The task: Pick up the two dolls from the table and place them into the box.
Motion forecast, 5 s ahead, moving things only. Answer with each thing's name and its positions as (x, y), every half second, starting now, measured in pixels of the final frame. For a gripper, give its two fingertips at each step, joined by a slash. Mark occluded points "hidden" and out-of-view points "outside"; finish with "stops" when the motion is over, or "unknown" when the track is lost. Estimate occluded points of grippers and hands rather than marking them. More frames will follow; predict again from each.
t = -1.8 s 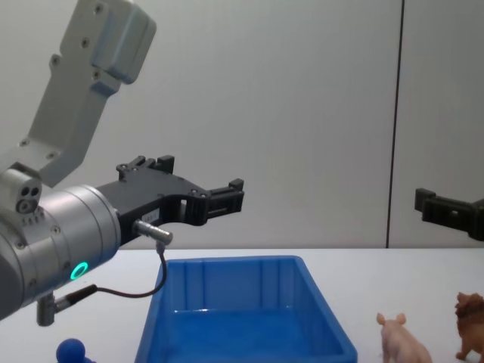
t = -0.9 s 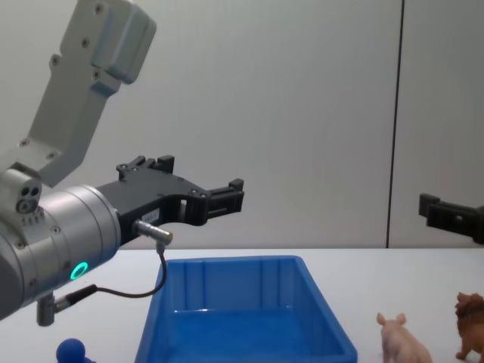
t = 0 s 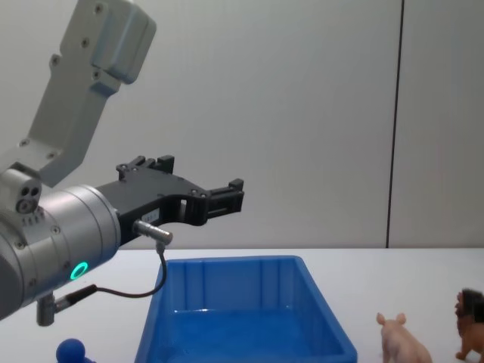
brown toy lion: (478, 330) (475, 321) (472, 311) (469, 302) (392, 300) (315, 299) (241, 316) (200, 343) stops
right gripper: (465, 300)/(482, 285) (467, 312)/(482, 298) (469, 323)/(482, 311) (470, 335)/(482, 324) (397, 305)/(414, 295) (323, 275)/(345, 266) (265, 260)/(298, 249) (267, 265)/(315, 250) (321, 278)/(373, 261) (362, 306)/(413, 292) (385, 332)/(426, 324)

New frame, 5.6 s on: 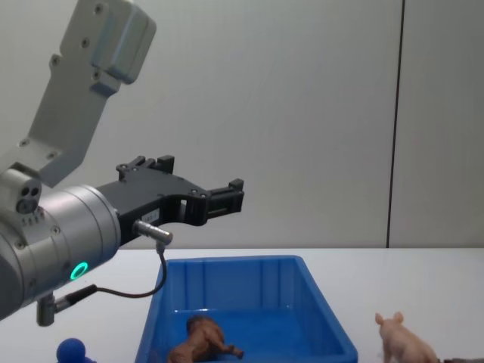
pink toy pig: (405, 346) (404, 312) (374, 257) (292, 297) (257, 347) (262, 349) stops
left gripper: (168, 163)/(238, 187) (168, 163)/(238, 187) (168, 163)/(238, 187) (168, 163)/(238, 187) (168, 163)/(238, 187) (168, 163)/(238, 187) (149, 172)/(219, 198) (94, 212)/(166, 239) (68, 266)/(140, 290) (43, 320)/(114, 341) (42, 355)/(101, 361)
right gripper: (411, 361)/(442, 361) (401, 336)/(426, 329) (366, 284)/(390, 275) (299, 254)/(329, 244) (271, 251)/(315, 236) (316, 251)/(365, 233) (356, 255)/(405, 235) (369, 256)/(418, 237) (372, 256)/(421, 237) stops

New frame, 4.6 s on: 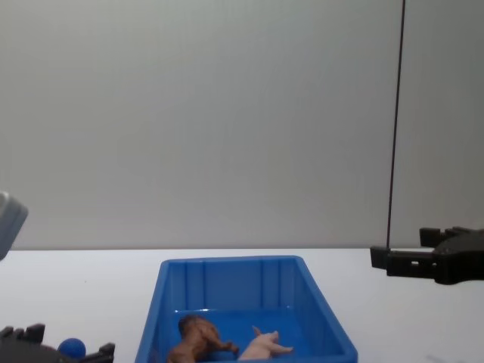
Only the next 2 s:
blue toy figure: (73, 361) (73, 361) (75, 335) (110, 268) (153, 224)
left gripper: (38, 331)/(109, 351) (45, 357)/(99, 361) (57, 338)/(93, 342) (92, 270)/(127, 282) (135, 225)/(171, 237)

